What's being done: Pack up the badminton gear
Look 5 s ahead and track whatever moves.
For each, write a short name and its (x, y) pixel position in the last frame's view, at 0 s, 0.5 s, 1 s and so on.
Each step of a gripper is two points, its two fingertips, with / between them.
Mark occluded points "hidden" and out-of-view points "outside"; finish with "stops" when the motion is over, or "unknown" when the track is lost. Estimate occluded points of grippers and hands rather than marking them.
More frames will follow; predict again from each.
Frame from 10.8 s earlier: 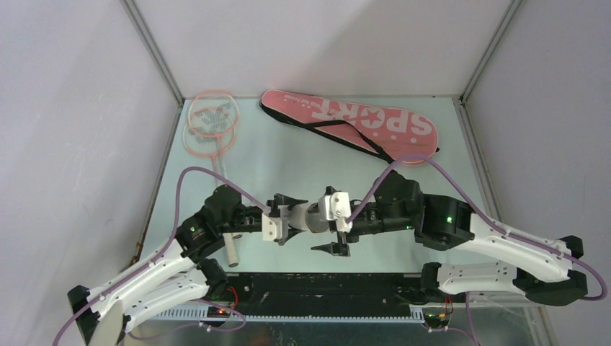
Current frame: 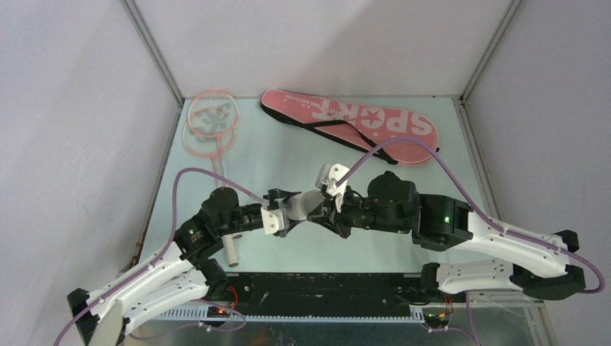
clear plastic tube lid: (314, 204) (314, 203) (314, 202) (314, 201) (313, 201) (312, 197) (309, 191) (309, 190) (311, 193) (310, 192) (334, 174)
robot's right gripper: (307, 216)/(308, 214) (303, 222)/(308, 205) (302, 220)/(309, 201) (306, 216)/(309, 207) (313, 213)/(313, 211) (323, 198)/(323, 197) (312, 188)/(312, 187) (312, 196)/(311, 180) (312, 205)/(310, 183) (310, 198)/(310, 198) (329, 176)/(329, 175)

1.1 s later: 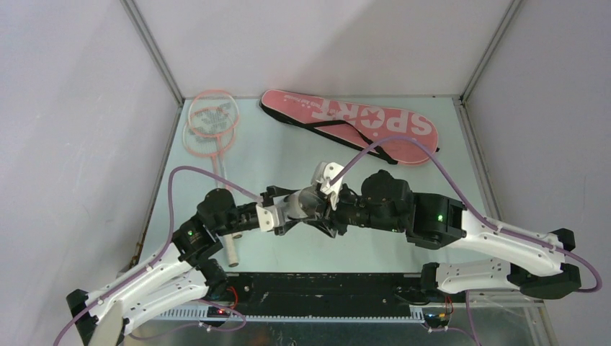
clear plastic tube lid: (314, 202) (314, 201) (313, 201) (311, 196) (309, 190) (310, 191) (311, 193) (309, 192) (339, 170) (355, 160) (349, 164)
robot's right gripper: (303, 219)/(308, 205) (307, 217)/(311, 207) (312, 212)/(313, 211) (322, 193)/(323, 192) (311, 188)/(311, 187) (312, 198)/(311, 180) (311, 203)/(310, 187) (310, 196)/(310, 195) (338, 171)/(338, 171) (347, 178)/(347, 178) (321, 191)/(321, 191)

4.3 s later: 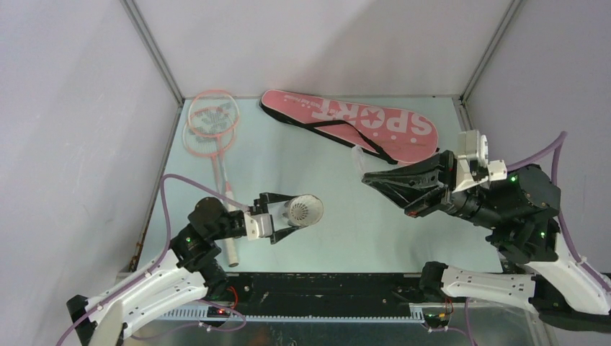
clear plastic tube lid: (357, 159) (351, 163) (345, 167) (340, 171) (334, 175) (328, 178) (322, 182) (316, 186) (310, 190) stops
robot's left gripper: (304, 199)/(308, 223) (304, 190)/(311, 211) (304, 182)/(313, 203) (303, 183)/(312, 204) (305, 185)/(312, 207) (303, 188)/(311, 209) stops
robot's right gripper: (359, 174)/(359, 174) (325, 184)/(325, 184) (310, 197)/(310, 197) (313, 191)/(313, 191) (306, 196)/(306, 196) (306, 206)/(306, 206) (306, 204)/(306, 204) (306, 209)/(305, 201) (308, 219)/(305, 194) (312, 224)/(309, 196) (304, 223)/(301, 195)

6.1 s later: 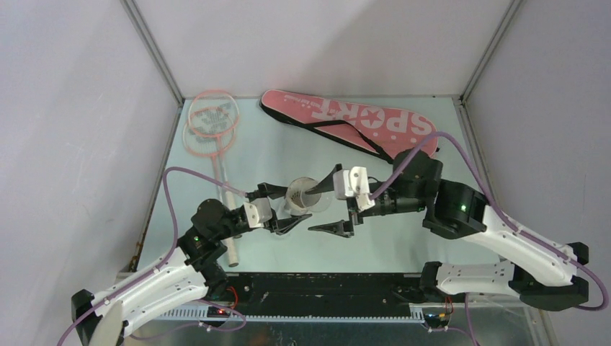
clear plastic tube lid: (316, 197) (326, 254) (324, 247) (322, 240) (320, 233) (318, 226) (316, 219) (313, 212) (311, 205) (309, 198) (307, 191)
robot's left gripper: (304, 191)/(311, 212) (305, 191)/(312, 213) (285, 172)/(298, 189) (260, 163)/(278, 173) (255, 165)/(273, 174) (255, 166)/(274, 174) (270, 169)/(286, 182) (303, 179)/(313, 197) (307, 178)/(316, 196) (303, 173)/(313, 191) (308, 177)/(317, 195)
robot's right gripper: (308, 226)/(305, 193) (316, 202)/(323, 172) (337, 193)/(354, 176) (310, 259)/(327, 241) (314, 262)/(328, 247) (312, 250)/(322, 241) (317, 204)/(326, 201) (319, 150)/(328, 137) (296, 157)/(309, 140) stops

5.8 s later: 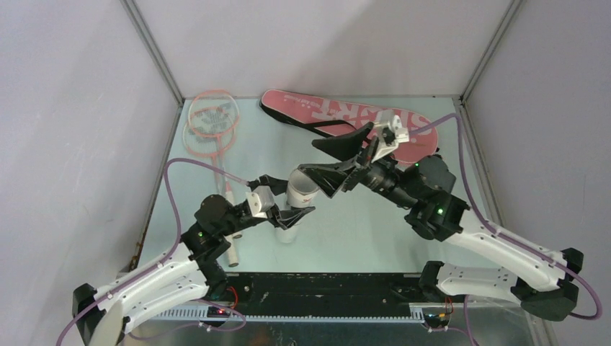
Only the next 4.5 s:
clear plastic tube lid: (304, 181) (304, 184) (305, 187) (305, 190) (306, 193) (306, 196) (307, 199) (307, 202) (308, 205) (308, 206)
robot's left gripper: (306, 185)/(314, 205) (304, 186)/(312, 207) (302, 188)/(310, 209) (302, 191)/(309, 212) (302, 191)/(309, 213) (302, 194)/(308, 215) (304, 199)/(308, 221) stops
robot's right gripper: (300, 164)/(312, 141) (304, 175)/(325, 149) (300, 180)/(322, 156) (299, 181)/(322, 158) (299, 183)/(320, 161) (311, 194)/(330, 171) (309, 198)/(324, 171) (299, 198)/(306, 178) (299, 202)/(303, 188) (299, 206)/(303, 192)

